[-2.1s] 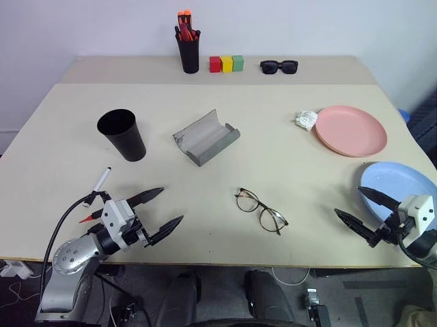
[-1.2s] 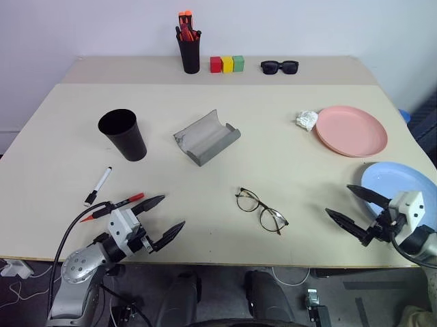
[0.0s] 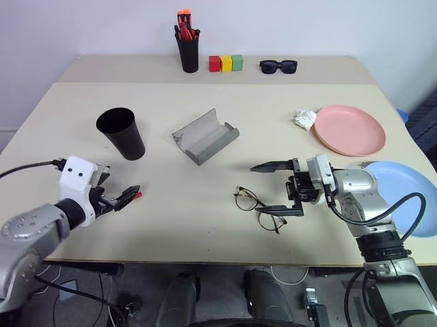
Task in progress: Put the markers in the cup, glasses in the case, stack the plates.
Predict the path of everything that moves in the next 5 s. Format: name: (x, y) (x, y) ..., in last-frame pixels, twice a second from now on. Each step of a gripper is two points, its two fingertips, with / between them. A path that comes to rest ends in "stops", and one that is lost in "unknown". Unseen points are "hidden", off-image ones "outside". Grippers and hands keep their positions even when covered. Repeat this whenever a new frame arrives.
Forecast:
red and black marker: (111, 208) (111, 208) (107, 209) (104, 211) (108, 209) (127, 204) (142, 136) (106, 76) (88, 90) (103, 110) (117, 130)
blue plate: (404, 198) (404, 198) (400, 195) (397, 193) stops
left gripper: (110, 174)/(140, 185) (103, 189)/(123, 208) (97, 198)/(108, 214) (102, 203)/(107, 220) (109, 203)/(112, 224) (125, 203)/(126, 209) (146, 135)/(148, 138) (106, 78)/(109, 79) (81, 84)/(91, 84) (80, 86)/(104, 83) (79, 87)/(117, 83)
right gripper: (250, 169)/(255, 208) (246, 169)/(250, 208) (243, 168)/(246, 207) (242, 165)/(244, 204) (242, 162)/(244, 202) (242, 159)/(243, 199) (245, 146)/(241, 183) (243, 138)/(238, 173) (240, 137)/(235, 172) (241, 133)/(235, 167) (242, 128)/(235, 162)

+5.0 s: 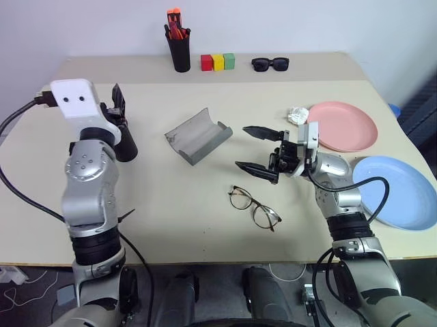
white marker with black cap: hidden hidden hidden (87, 194) (111, 203) (122, 182) (106, 141) (90, 99) (103, 111) hidden hidden
left gripper: (79, 87)/(117, 83) (79, 120)/(106, 119) (84, 158)/(96, 160) (92, 191)/(92, 195) (113, 201)/(114, 205) (122, 181)/(124, 184) (106, 140)/(109, 142) (89, 99)/(94, 99) (100, 105)/(112, 104) (105, 93)/(139, 93) (190, 120)/(207, 135)
right gripper: (242, 128)/(235, 162) (235, 137)/(231, 173) (226, 145)/(224, 182) (219, 152)/(220, 190) (223, 151)/(223, 189) (226, 148)/(224, 186) (226, 143)/(223, 179) (227, 138)/(222, 173) (231, 135)/(225, 169) (251, 127)/(237, 157) (286, 137)/(266, 163)

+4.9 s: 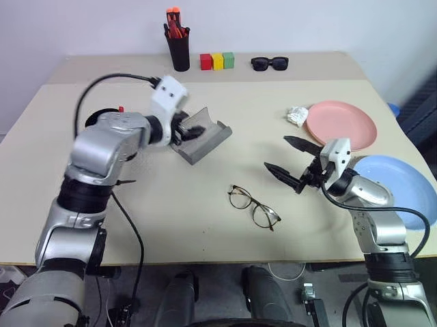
gray glasses case: (199, 138) (199, 138) (206, 137) (210, 150) (215, 152) (219, 151) stops
left gripper: (188, 114)/(206, 129) (199, 141)/(213, 160) (205, 146)/(209, 153) (202, 161)/(204, 168) (207, 156)/(209, 170) (211, 150)/(214, 173) (212, 172)/(210, 199) (213, 187)/(208, 215) (214, 187)/(210, 215) stops
right gripper: (283, 137)/(264, 163) (296, 136)/(274, 161) (300, 135)/(276, 160) (304, 140)/(280, 165) (304, 151)/(281, 176) (297, 167)/(277, 193) (274, 183)/(264, 209) (258, 192)/(254, 219) (256, 198)/(253, 225) (254, 203)/(252, 230) (250, 208)/(249, 226)

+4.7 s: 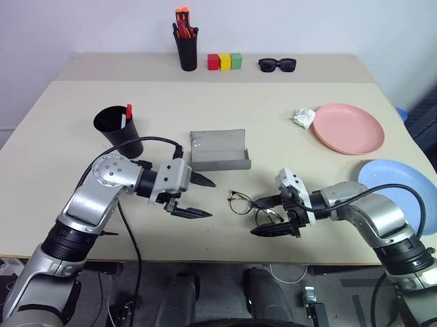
red and black marker: (129, 127) (129, 127) (129, 127) (129, 127) (129, 127) (129, 127) (129, 127) (126, 128) (122, 129) (120, 130) (119, 131)
white marker with black cap: (124, 134) (124, 134) (124, 134) (124, 134) (124, 134) (124, 134) (124, 134) (121, 135) (117, 136) (115, 137) (114, 138)
tortoiseshell eyeglasses: (255, 211) (252, 220) (251, 223) (251, 223) (251, 224) (250, 224) (250, 181) (237, 148) (218, 143) (212, 149) (218, 155)
blue plate: (402, 197) (402, 197) (402, 197) (402, 197) (402, 197) (402, 197) (402, 197) (399, 195) (397, 193) (395, 192) (393, 191)
left gripper: (216, 186)/(213, 215) (216, 184)/(214, 214) (217, 183)/(214, 213) (217, 182)/(215, 212) (217, 181)/(215, 211) (216, 183)/(215, 212) (201, 179)/(205, 208) (174, 181)/(184, 206) (154, 186)/(169, 208) (149, 184)/(166, 206) (147, 175)/(165, 195)
right gripper: (252, 204)/(250, 232) (250, 211)/(248, 222) (250, 211)/(250, 224) (251, 211)/(252, 230) (252, 216)/(252, 230) (251, 219)/(251, 227) (252, 181)/(252, 186) (239, 149)/(239, 154) (219, 144)/(219, 149) (213, 149)/(213, 154) (225, 152)/(225, 161)

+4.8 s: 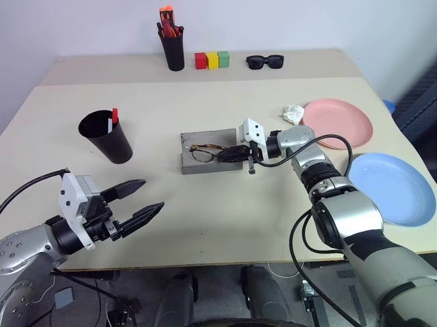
red and black marker: (117, 131) (122, 130) (127, 129) (131, 127) stops
white marker with black cap: (112, 138) (117, 137) (122, 135) (126, 134) stops
gray glasses case: (211, 152) (217, 153) (223, 154) (227, 155) (227, 155) (227, 155) (229, 156) (233, 167) (234, 169) stops
tortoiseshell eyeglasses: (216, 154) (221, 157) (226, 159) (231, 161) (231, 161) (231, 161) (231, 163) (237, 174) stops
blue plate: (391, 189) (396, 193) (401, 196) (406, 199) stops
left gripper: (146, 181)/(165, 202) (148, 166)/(165, 183) (151, 152)/(165, 164) (159, 137)/(163, 140) (180, 134)/(183, 136) (201, 130)/(204, 133) (218, 130)/(221, 134) (223, 141)/(225, 145) (229, 138)/(231, 142) (231, 137)/(234, 141) (232, 151)/(234, 155)
right gripper: (216, 154)/(217, 159) (238, 150)/(237, 163) (260, 145)/(257, 167) (289, 157)/(282, 185) (304, 164)/(290, 189) (319, 171)/(299, 194) (331, 176)/(305, 198) (327, 171)/(302, 193) (327, 172)/(302, 193) stops

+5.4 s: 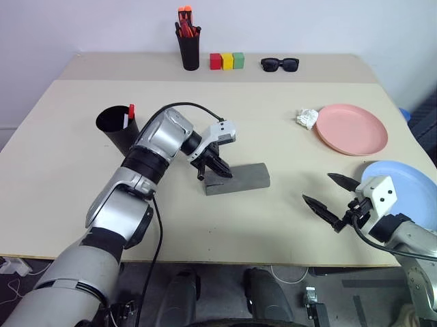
blue plate: (406, 199) (406, 199) (407, 199) (409, 200) (407, 193) (379, 121) (356, 125) (350, 124) stops
left gripper: (231, 173)/(232, 177) (264, 138)/(264, 141) (262, 149)/(260, 165) (261, 161)/(256, 189) (258, 168)/(253, 204) (260, 152)/(263, 185) (255, 138)/(272, 163) (246, 127)/(266, 149) (229, 117)/(255, 134) (225, 102)/(251, 120) (203, 129)/(229, 145)
right gripper: (327, 174)/(302, 195) (369, 179)/(334, 191) (370, 186)/(346, 194) (372, 193)/(358, 197) (371, 190)/(363, 191) (346, 129)/(340, 132) (330, 131)/(326, 136) (321, 111)/(302, 128) (306, 101)/(283, 125) (304, 106)/(281, 129) (308, 104)/(282, 127)

